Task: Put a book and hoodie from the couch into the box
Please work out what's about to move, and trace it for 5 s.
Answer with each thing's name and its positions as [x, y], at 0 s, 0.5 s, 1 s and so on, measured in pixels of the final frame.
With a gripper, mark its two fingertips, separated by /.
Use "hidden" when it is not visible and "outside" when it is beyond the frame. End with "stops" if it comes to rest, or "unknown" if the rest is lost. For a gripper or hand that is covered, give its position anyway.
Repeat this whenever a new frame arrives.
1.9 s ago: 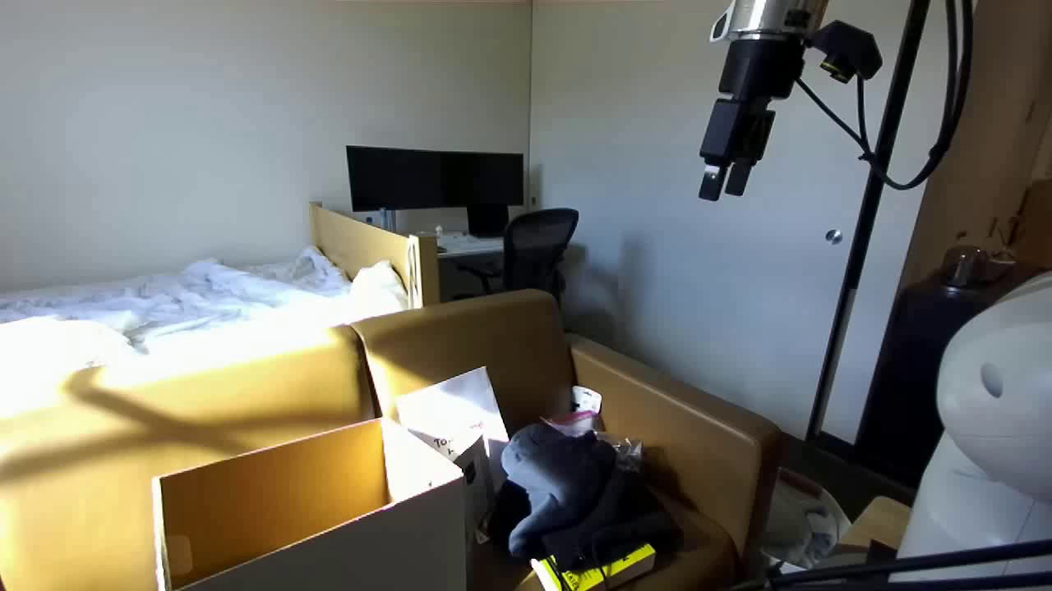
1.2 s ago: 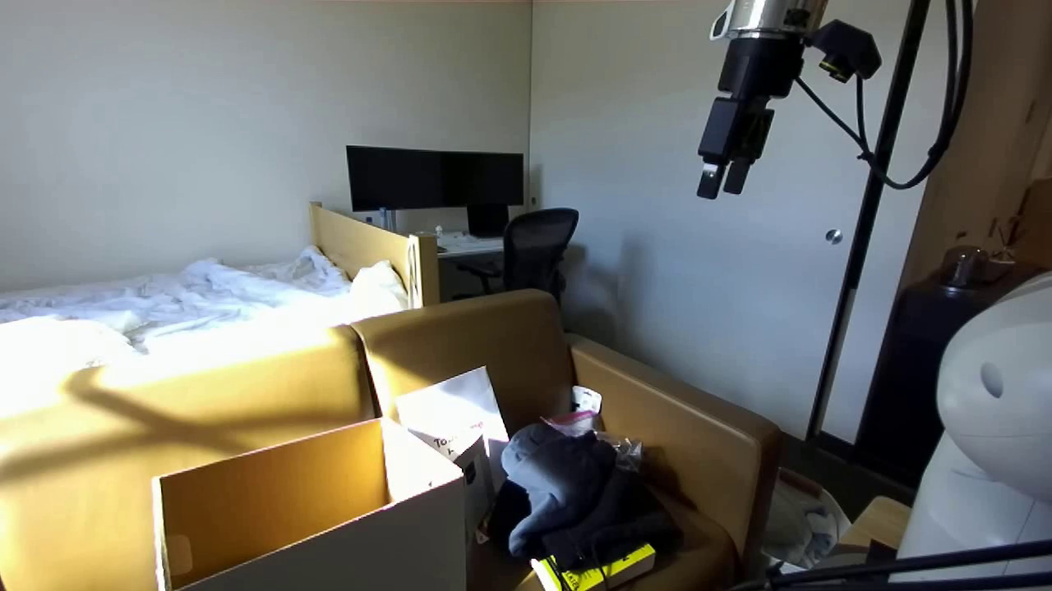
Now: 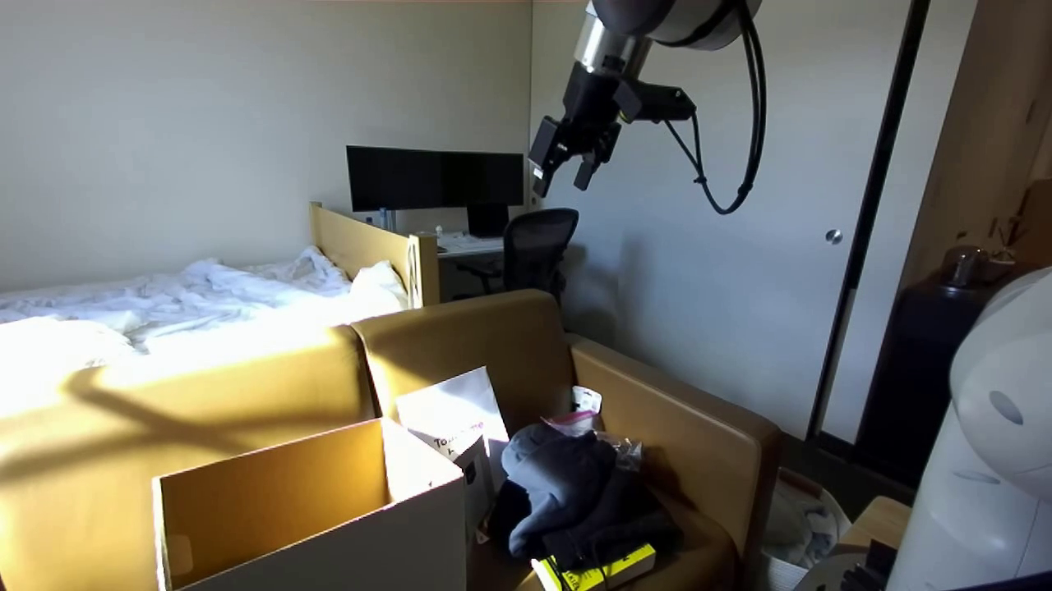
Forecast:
gripper: [579, 188]/[541, 194] [587, 201]/[554, 209] [530, 239]/[500, 246] [492, 290]/[457, 288] [486, 327]/[446, 314] [492, 386]/[451, 374] [478, 401]/[438, 388] [485, 450]/[447, 434] [474, 466]/[440, 450] [481, 482]/[446, 476] [473, 469]/[455, 464]

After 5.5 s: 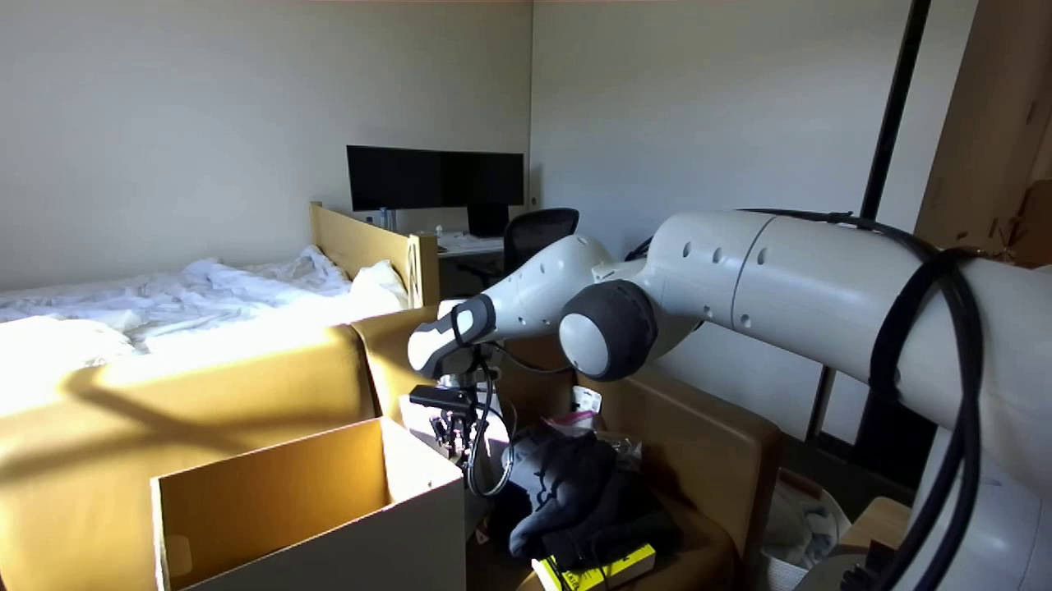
pale thin book: [472, 484] [471, 467] [461, 433] [446, 398] [436, 371] [426, 359] [370, 359] [383, 455] [391, 492] stops
gripper: [465, 462]/[454, 460] [473, 442]/[462, 440] [461, 402]/[450, 400] [450, 364]/[439, 360] [446, 331]/[433, 328] [425, 303]/[409, 303] [362, 262]/[338, 264] [393, 225]/[340, 226] [445, 266]/[390, 269] [494, 316]/[451, 315] [526, 321]/[489, 313]

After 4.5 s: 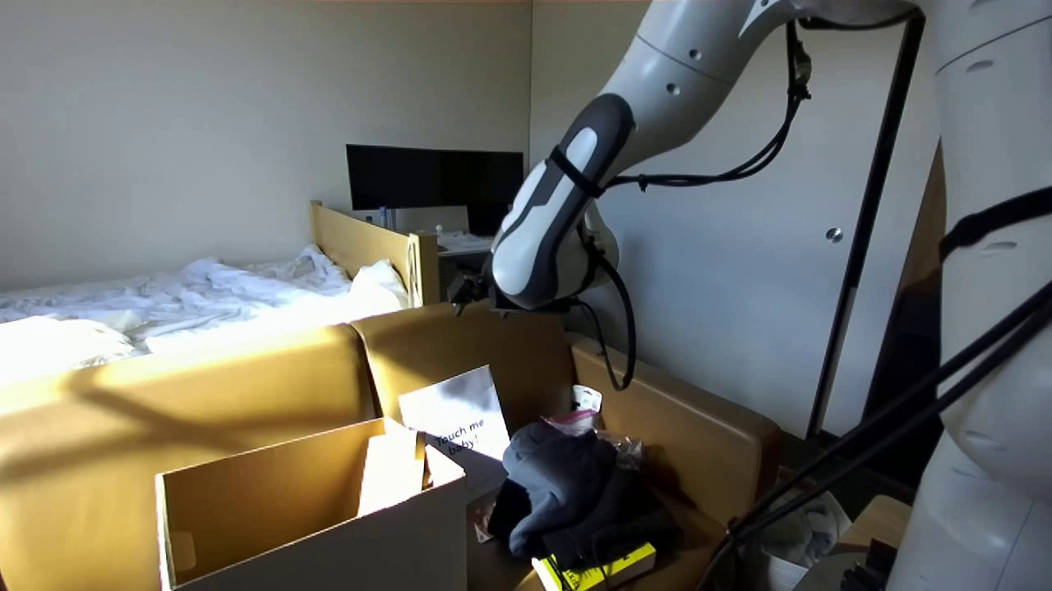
gripper: [498, 316]/[456, 314] [524, 321]/[487, 313] [529, 300]/[493, 287] [526, 325]/[498, 304] [536, 326]/[509, 304] [540, 356]/[516, 327] [538, 357]/[515, 328] [545, 363]/[514, 341] [552, 379]/[517, 361] [562, 382]/[526, 367] [571, 402]/[532, 400]

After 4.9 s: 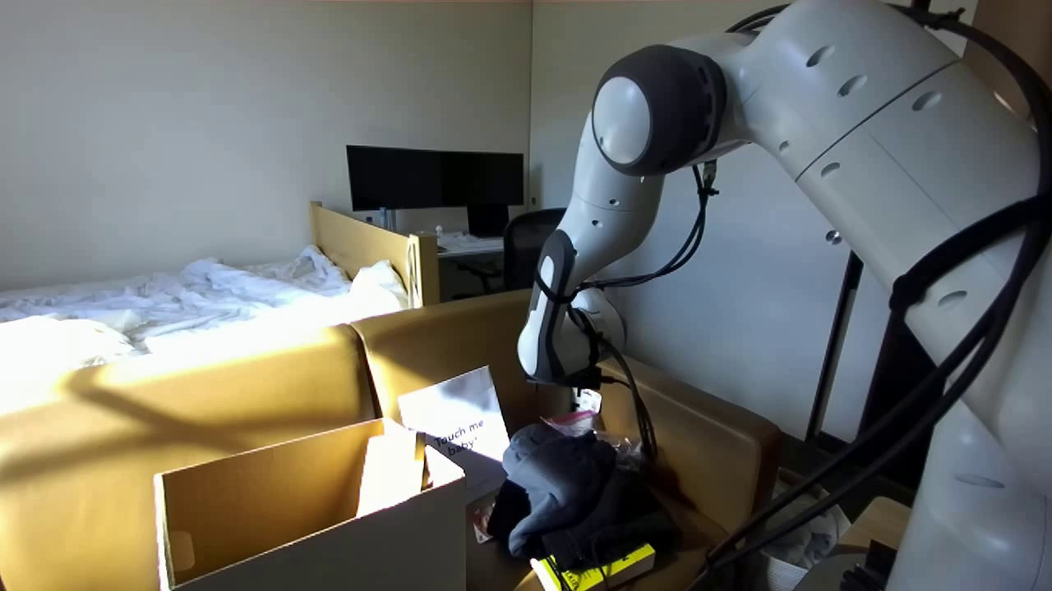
dark grey hoodie: [577, 497] [577, 498] [577, 504] [575, 503] [572, 502] [570, 500] [562, 465] [555, 459] [551, 466] [548, 468] [543, 460]
gripper: [577, 394]/[538, 389] [547, 439]/[508, 445] [554, 472]/[520, 486] [533, 477]/[514, 480] [508, 473]/[507, 473] [498, 448]/[498, 448] [513, 369]/[513, 369] [540, 322]/[540, 322] [536, 353]/[536, 353] [522, 370]/[522, 370] [525, 346]/[525, 346]

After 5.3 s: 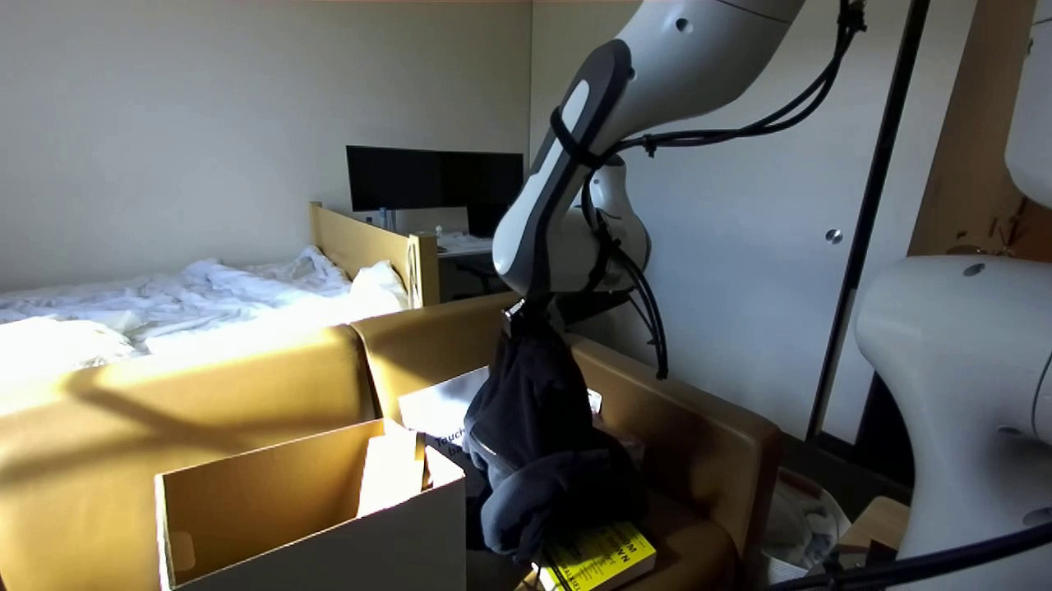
dark grey hoodie: [541, 455] [544, 453] [534, 433] [495, 388] [472, 360] [442, 319] [384, 318] [322, 350] [315, 406] [298, 452] [303, 467]
gripper: [523, 339]/[523, 339] [531, 342]/[531, 342] [521, 318]/[521, 318] [457, 260]/[457, 260] [445, 235]/[445, 235] [420, 172]/[420, 172] [337, 50]/[337, 50] [310, 142]/[310, 142] [276, 258]/[276, 258] [241, 335]/[241, 335] [273, 354]/[273, 354]

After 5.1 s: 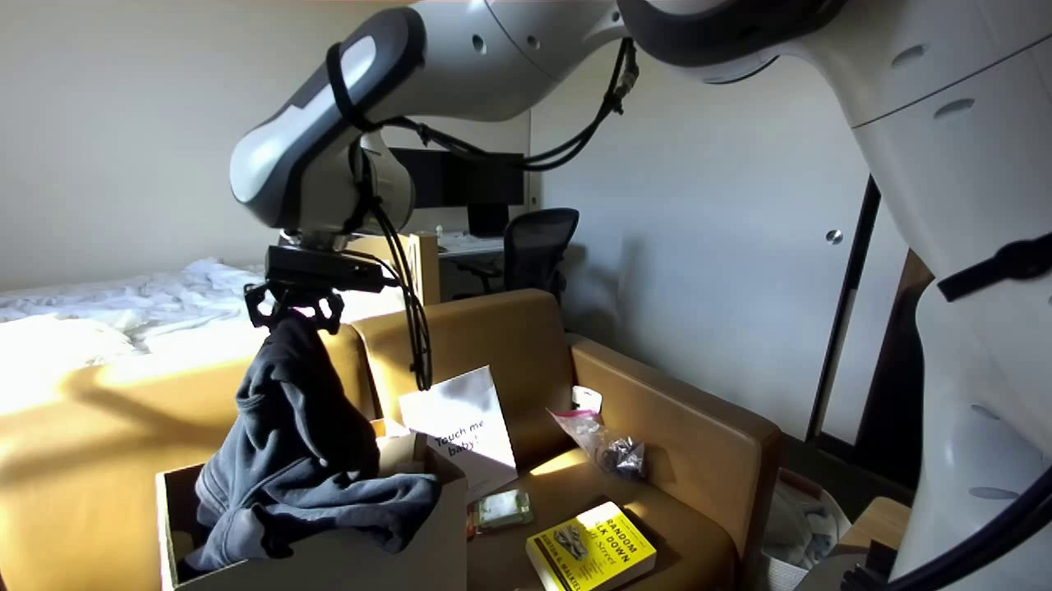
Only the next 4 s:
dark grey hoodie: [306, 469] [310, 473] [315, 476] [313, 491] [311, 507] [309, 519] [309, 511] stops
gripper: [283, 347]/[283, 347] [293, 349]/[293, 349] [313, 360]/[313, 360] [320, 436]/[320, 436] [320, 475]/[320, 475] [338, 495]/[332, 495] [348, 468]/[311, 473] [378, 401]/[316, 419] [394, 316]/[337, 323]

